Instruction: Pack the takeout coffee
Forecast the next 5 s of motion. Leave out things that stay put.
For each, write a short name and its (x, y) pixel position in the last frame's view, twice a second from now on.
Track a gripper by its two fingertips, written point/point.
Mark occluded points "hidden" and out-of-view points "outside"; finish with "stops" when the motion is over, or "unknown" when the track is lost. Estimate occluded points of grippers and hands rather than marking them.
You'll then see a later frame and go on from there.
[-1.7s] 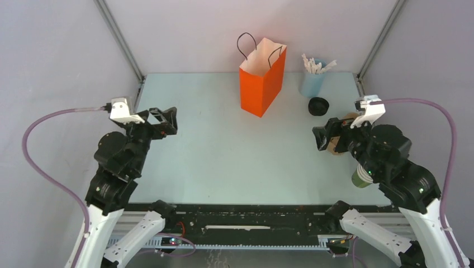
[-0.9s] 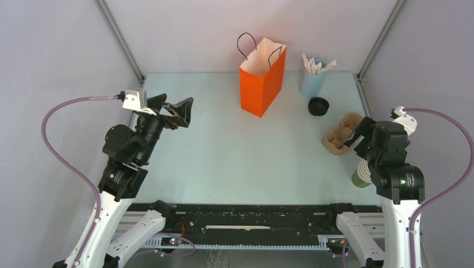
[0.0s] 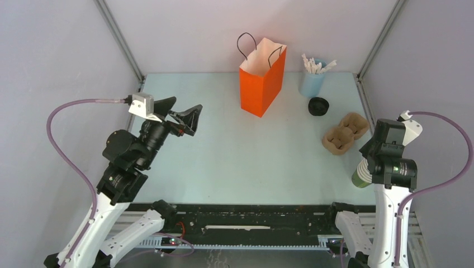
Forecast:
robot's left gripper: (177, 97)/(201, 104) (179, 98)/(203, 106) (179, 98)/(203, 105) (179, 98)/(203, 105) (179, 98)/(203, 105) (180, 98)/(204, 105) (170, 99)/(195, 103) (163, 100)/(189, 101) (164, 100)/(189, 101) (165, 100)/(191, 101) (171, 99)/(196, 102)
robot's right gripper: (370, 148)/(376, 153) (370, 146)/(377, 151) (373, 149)/(375, 151) (377, 150)/(377, 150) (382, 146)/(382, 146) (394, 131)/(394, 131) (278, 131)/(278, 131) (240, 162)/(240, 162) (239, 163)/(245, 160) (286, 118)/(301, 118) (308, 106)/(316, 107)

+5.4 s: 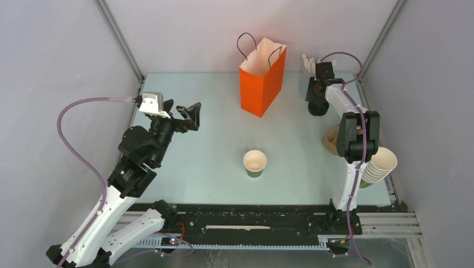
robot's right gripper: (309, 100)/(315, 101) (310, 105)/(314, 106) (312, 104)/(313, 104) (312, 104)/(312, 104) (313, 103)/(313, 103) (316, 100)/(316, 100) (316, 101)/(316, 101) (316, 99)/(321, 101) (333, 104)/(340, 107) (332, 108)/(336, 110) (331, 109)/(334, 110)

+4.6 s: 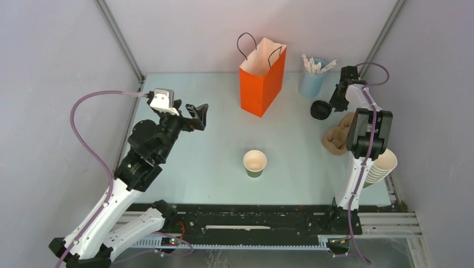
black cup lid: (321, 109) (321, 109) (321, 109) (320, 109) (320, 107) (320, 107) (320, 106) (281, 113) (253, 122) (251, 126) (251, 127)
robot's left gripper: (182, 100)/(206, 104) (182, 100)/(206, 104) (182, 100)/(206, 104) (182, 100)/(206, 104) (182, 100)/(206, 104) (182, 100)/(206, 104) (183, 100)/(207, 104) (212, 103)/(233, 108) (227, 115)/(244, 119) (235, 122)/(244, 123) (239, 125)/(241, 125)
robot's right gripper: (332, 109)/(335, 110) (331, 109)/(333, 110) (331, 110)/(332, 110) (332, 110)/(332, 110) (330, 108)/(330, 108) (333, 104)/(333, 104) (332, 108)/(332, 108) (290, 104)/(290, 104) (265, 119)/(265, 119) (263, 123)/(263, 123) (262, 123)/(262, 123)

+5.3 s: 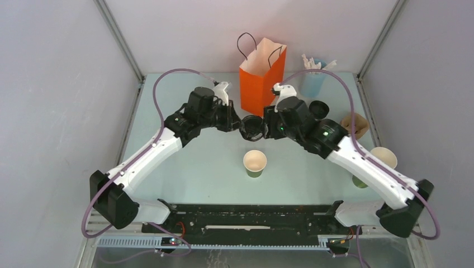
black cup lid: (252, 128) (256, 123) (242, 132) (238, 131) (237, 132) (237, 132) (237, 131) (237, 131) (238, 131) (243, 131) (258, 134)
robot's left gripper: (243, 124)/(243, 124) (252, 116)/(252, 116) (241, 121)/(241, 121) (238, 119)/(238, 120) (237, 120)/(237, 120) (237, 120)/(237, 120) (237, 120)/(237, 120) (238, 120)/(237, 120) (238, 119)/(237, 120) (240, 116)/(234, 121) (223, 92)/(214, 105)
robot's right gripper: (261, 128)/(271, 125) (277, 142)/(286, 131) (249, 136)/(249, 129) (245, 150)/(239, 139) (243, 150)/(236, 136) (242, 144)/(235, 133) (241, 140)/(233, 129) (240, 138)/(233, 128) (240, 137)/(234, 127) (240, 136)/(234, 127) (250, 137)/(249, 128)

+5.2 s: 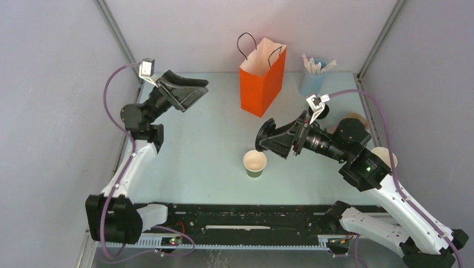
black cup lid: (265, 135) (262, 154) (257, 158) stops
robot's left gripper: (207, 81)/(207, 88) (194, 91)/(206, 88) (194, 93)/(206, 90) (195, 94)/(207, 90) (195, 94)/(207, 91) (195, 94)/(207, 91) (195, 94)/(207, 91) (196, 94)/(207, 91) (209, 107)/(223, 106) (228, 154)/(239, 151) (241, 157)/(247, 155)
robot's right gripper: (259, 141)/(266, 133) (256, 158)/(273, 151) (248, 162)/(265, 153) (247, 166)/(263, 156) (248, 166)/(264, 156) (248, 166)/(265, 156) (248, 166)/(265, 155) (248, 164)/(265, 152) (257, 159)/(274, 151) (260, 152)/(270, 152) (259, 153)/(267, 154)

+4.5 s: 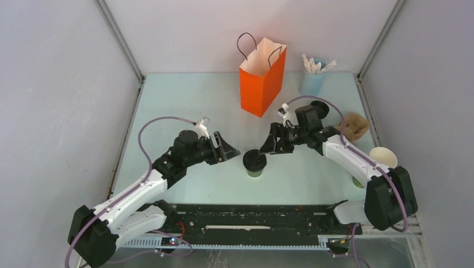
robot's left gripper: (229, 155)/(239, 152) (241, 157)/(247, 155) (244, 158)/(249, 156) (242, 161)/(249, 158) stops
robot's right gripper: (260, 151)/(269, 152) (259, 153)/(267, 154) (259, 156)/(264, 156) (259, 156)/(263, 156) (261, 157)/(264, 158) (260, 156)/(268, 158) (264, 164)/(267, 165) (260, 157)/(266, 160) (259, 154)/(263, 158) (255, 168)/(263, 170) (253, 173)/(261, 177)

